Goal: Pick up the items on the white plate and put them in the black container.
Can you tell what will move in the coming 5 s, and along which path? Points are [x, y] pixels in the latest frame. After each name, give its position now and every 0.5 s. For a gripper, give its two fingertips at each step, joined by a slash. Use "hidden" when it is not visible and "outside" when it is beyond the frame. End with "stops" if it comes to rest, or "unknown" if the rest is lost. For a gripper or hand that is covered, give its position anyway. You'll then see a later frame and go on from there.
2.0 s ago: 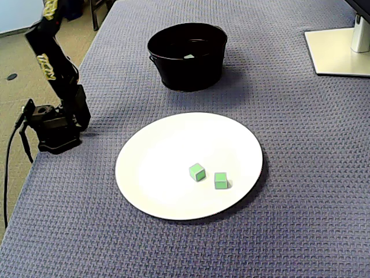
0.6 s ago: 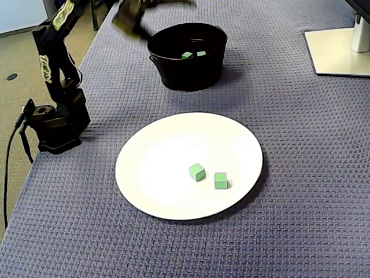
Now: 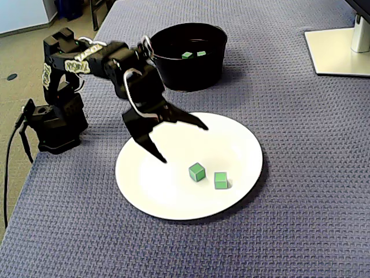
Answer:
green cube: [197, 172] [197, 172] [197, 172] [197, 173] [185, 155] hidden [176, 13] [190, 57] hidden hidden hidden
gripper: [167, 162]/[204, 147] [175, 193]/[207, 179] [190, 182]/[212, 170] [190, 182]/[201, 175] [184, 180]/[186, 179] [152, 14]/[153, 12] [167, 5]/[167, 3] [182, 49]/[188, 40] [189, 52]/[218, 24] [181, 159]/[218, 149] [181, 194]/[214, 190]

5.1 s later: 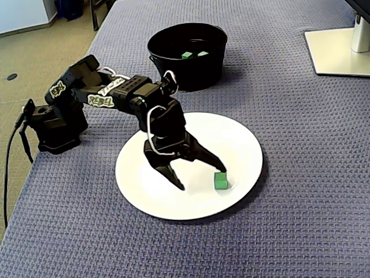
green cube: [221, 181] [221, 181] [218, 184] [213, 189] [212, 190] [212, 190] [210, 191] [208, 192] [206, 193] hidden hidden
gripper: [184, 192]/[216, 187] [193, 184]/[223, 174] [213, 209]/[233, 188] [223, 203]/[240, 181] [213, 204]/[230, 183] [217, 201]/[229, 187] [215, 201]/[224, 191] [213, 202]/[215, 200] [211, 203]/[212, 201] [191, 131]/[193, 129] outside

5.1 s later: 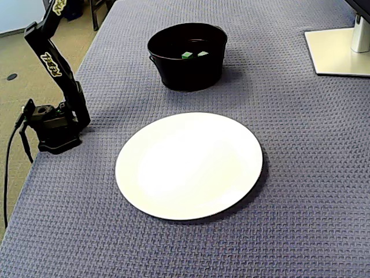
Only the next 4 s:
gripper: outside [185, 29]/[186, 28] [180, 37]/[192, 19] [158, 6]/outside [150, 93]/[156, 80] [144, 117]/[145, 107] [121, 126]/[121, 125] [117, 129]/[118, 126] [117, 129]/[118, 126]

